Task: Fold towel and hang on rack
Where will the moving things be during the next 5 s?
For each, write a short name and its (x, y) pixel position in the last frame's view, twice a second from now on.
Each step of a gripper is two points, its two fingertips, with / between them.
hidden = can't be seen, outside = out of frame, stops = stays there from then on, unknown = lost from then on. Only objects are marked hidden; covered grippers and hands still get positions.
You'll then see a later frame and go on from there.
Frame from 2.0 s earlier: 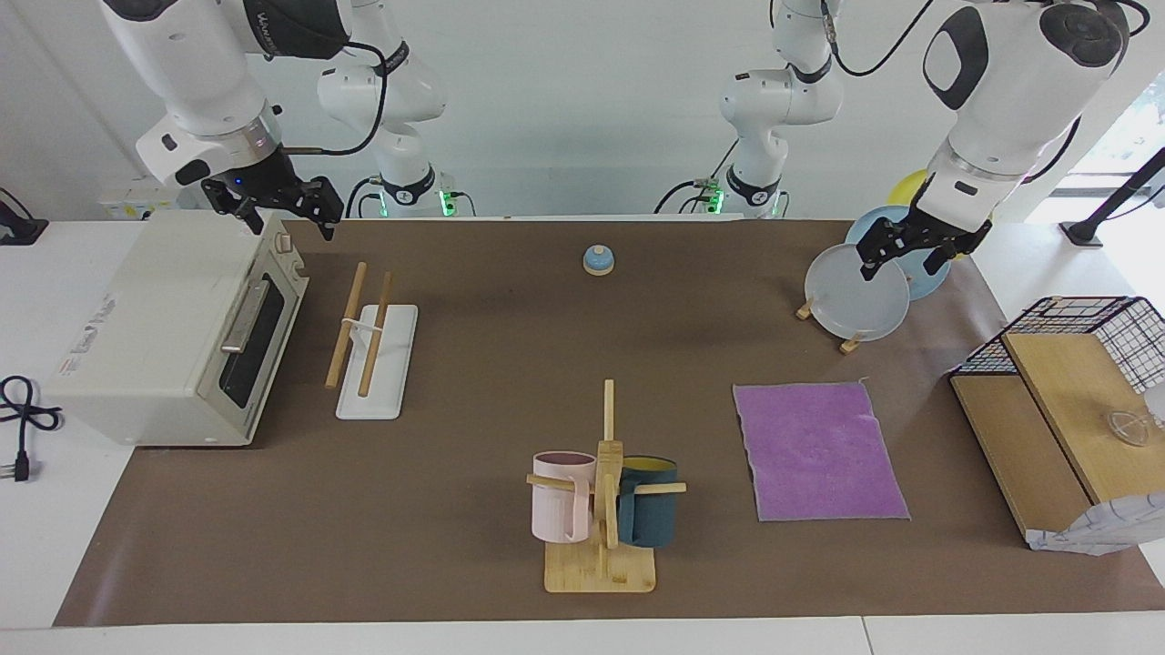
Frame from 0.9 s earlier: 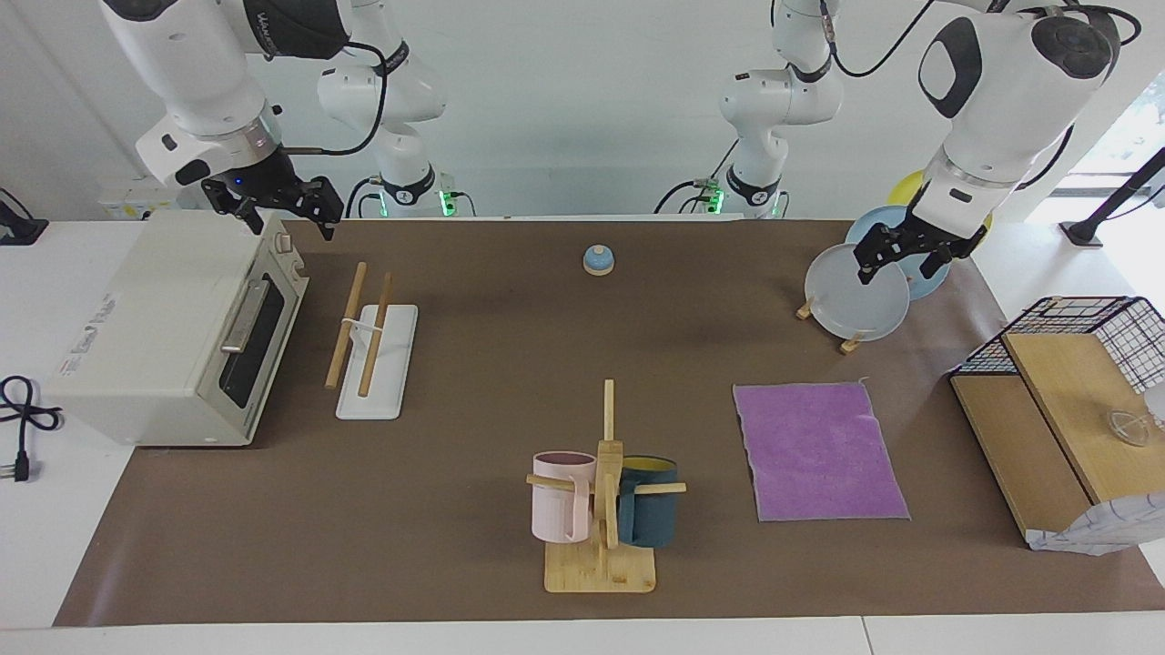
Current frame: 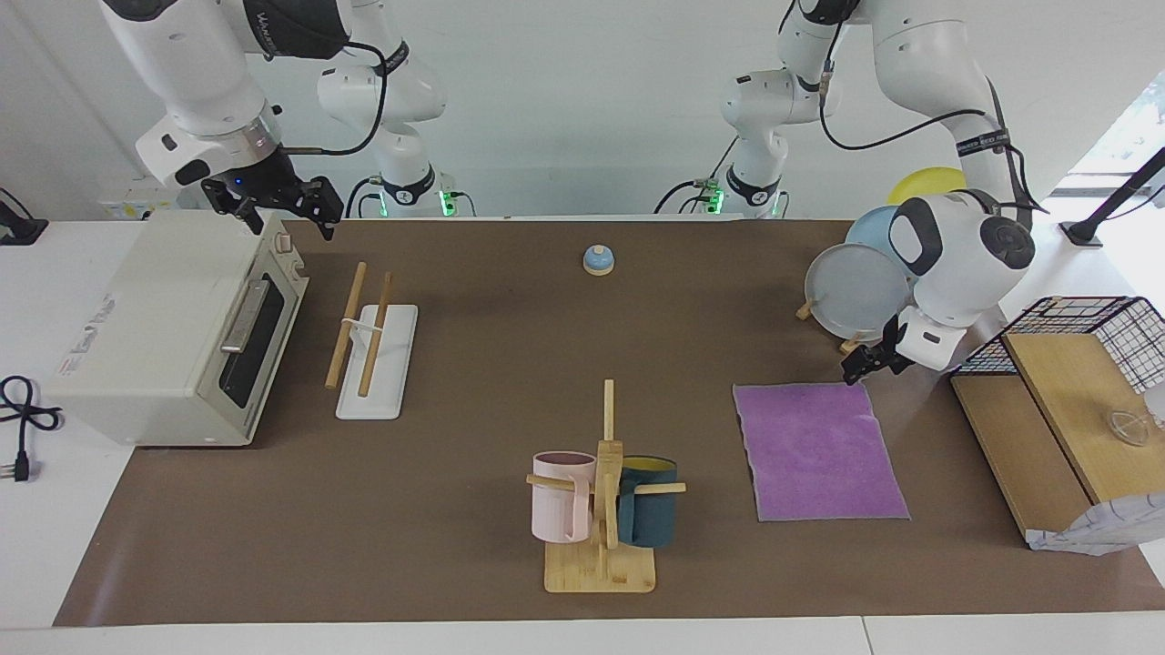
purple and grey towel: (819, 451) (819, 451) (819, 451) (819, 451) (819, 451) (819, 450) (817, 448) (805, 447) (784, 446) stops
robot's left gripper: (852, 384)/(895, 373) (854, 401)/(888, 390) (860, 400)/(875, 395) (860, 400)/(874, 395) (863, 397)/(866, 396) (865, 394)/(866, 394) (854, 382)/(855, 382) (784, 379)/(786, 379) (745, 376)/(756, 378) (738, 376)/(791, 379) (786, 397)/(835, 401)

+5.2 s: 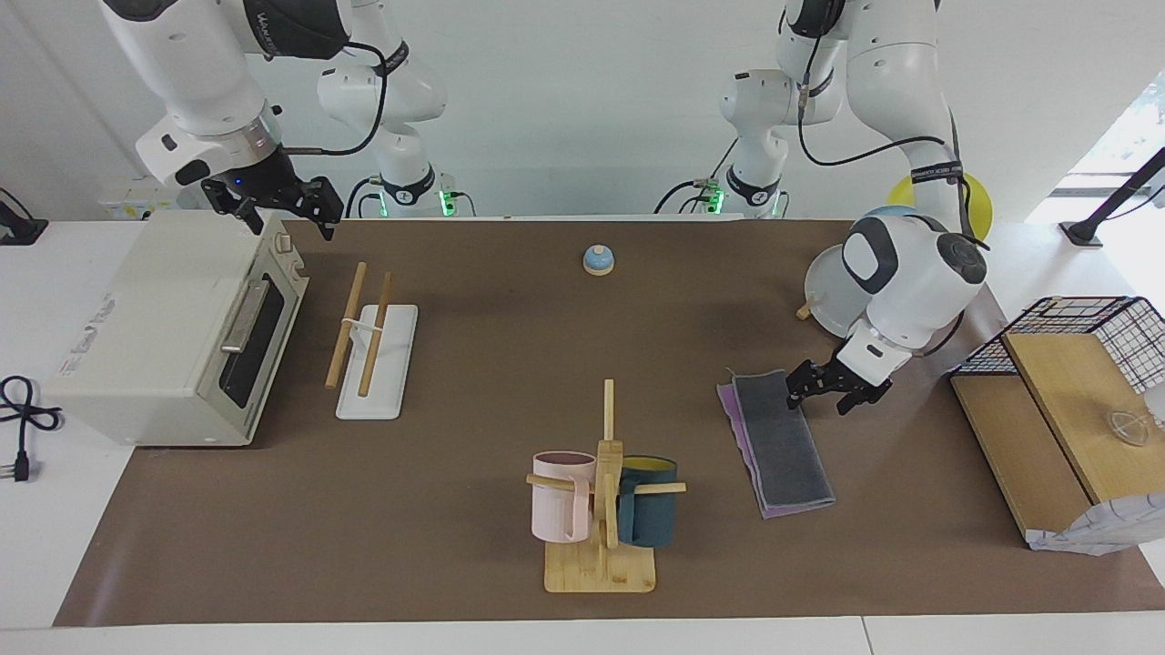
purple and grey towel: (777, 446) (777, 446) (777, 446) (777, 446) (777, 446) (781, 446) (770, 412) (744, 367) (736, 340) (709, 317) (679, 297)
robot's left gripper: (793, 408)/(840, 412) (774, 417)/(816, 421) (772, 416)/(808, 420) (772, 413)/(807, 417) (779, 415)/(794, 417) (790, 417)/(791, 417) (781, 396)/(782, 395) (750, 357)/(750, 356) (756, 327)/(756, 326) (736, 301)/(735, 300) (703, 281)/(702, 280)

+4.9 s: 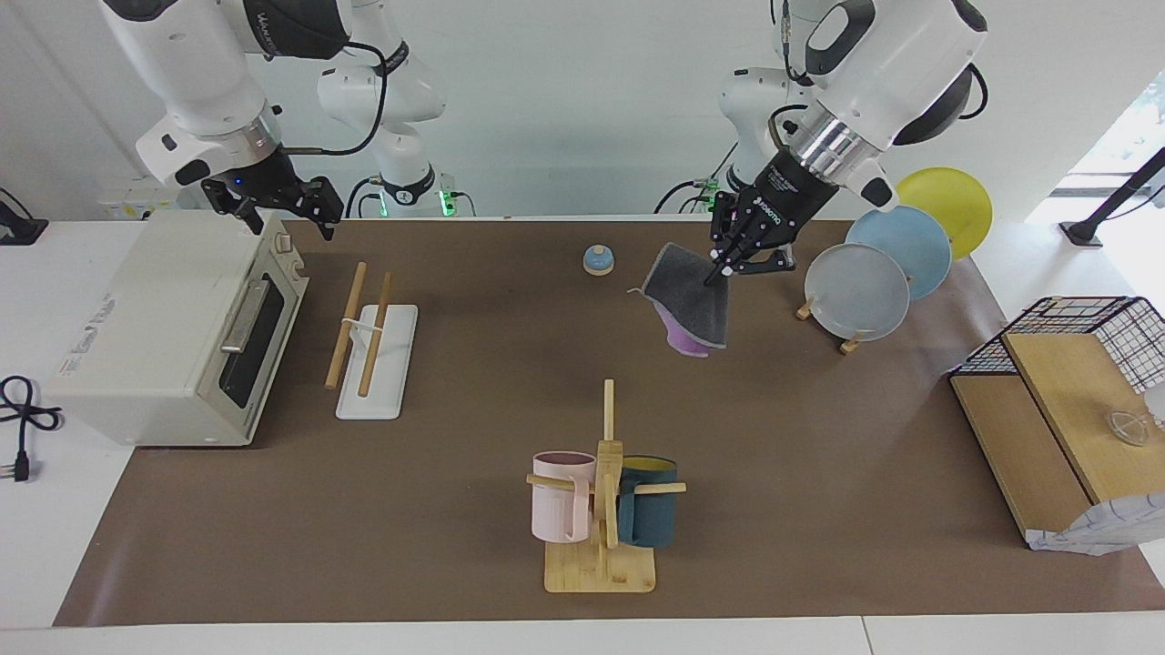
purple and grey towel: (686, 298) (644, 288) (635, 284) (628, 285) (626, 287) (627, 288) (628, 290) (629, 291) (625, 293) (595, 305) (506, 313)
robot's left gripper: (709, 283)/(708, 281) (662, 273)/(662, 271) (651, 267)/(650, 266) (642, 268)/(641, 267) (642, 270)/(640, 269) (642, 271)/(641, 270) (642, 272)/(641, 271) (643, 271)/(642, 270) (643, 272)/(642, 271) (650, 279)/(633, 264) (686, 293)/(637, 249)
robot's right gripper: (261, 229)/(327, 234) (267, 212)/(332, 217) (376, 224)/(434, 216) (507, 204)/(545, 214) (555, 221)/(557, 256) (611, 246)/(608, 285) (624, 273)/(617, 312) (637, 289)/(634, 314) (640, 298)/(640, 299) (600, 296)/(602, 297) (513, 291)/(515, 291)

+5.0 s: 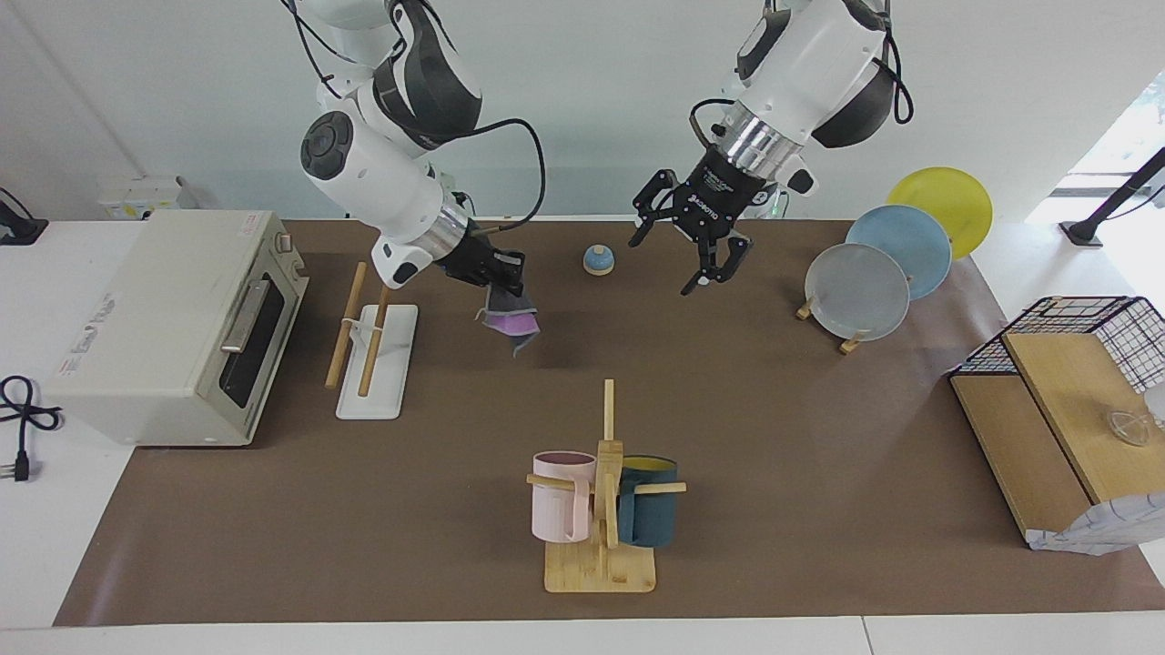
purple and grey towel: (510, 313) (437, 320) (387, 336) (360, 335) (357, 335) (359, 338) (372, 338) stops
robot's left gripper: (684, 292)/(636, 249) (752, 315)/(709, 272) (817, 327)/(788, 287) (857, 326)/(859, 296) (878, 303)/(918, 283) (869, 267)/(927, 259) (848, 264)/(908, 260) (845, 263)/(905, 259) (854, 263)/(913, 259) (858, 263)/(916, 259) (870, 264)/(927, 258)
robot's right gripper: (516, 292)/(518, 292) (442, 302)/(444, 301) (382, 319)/(385, 318) (328, 321)/(330, 320) (319, 320)/(322, 320) (302, 322)/(337, 314) (280, 311)/(340, 298) (256, 278)/(326, 265) (269, 262)/(338, 252) (279, 258)/(347, 251) (274, 247)/(342, 241)

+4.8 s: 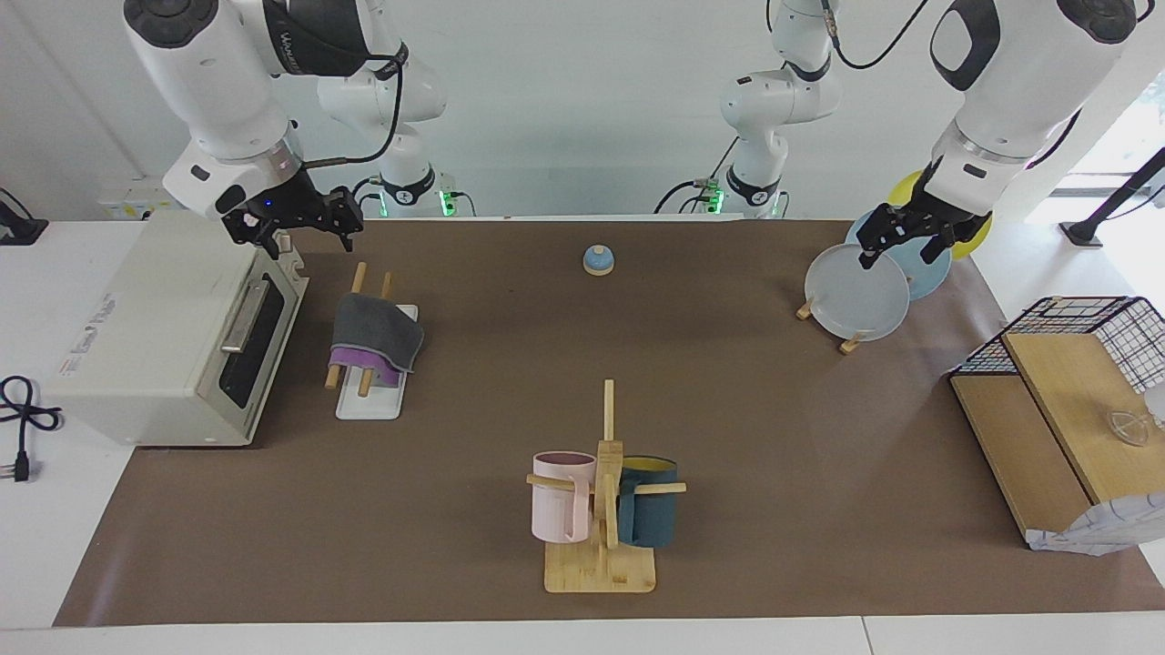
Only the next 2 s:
robot's right gripper: (278, 253)/(346, 246) (278, 244)/(347, 241) (280, 241)/(349, 238) (251, 239)/(318, 240) (250, 239)/(317, 240)

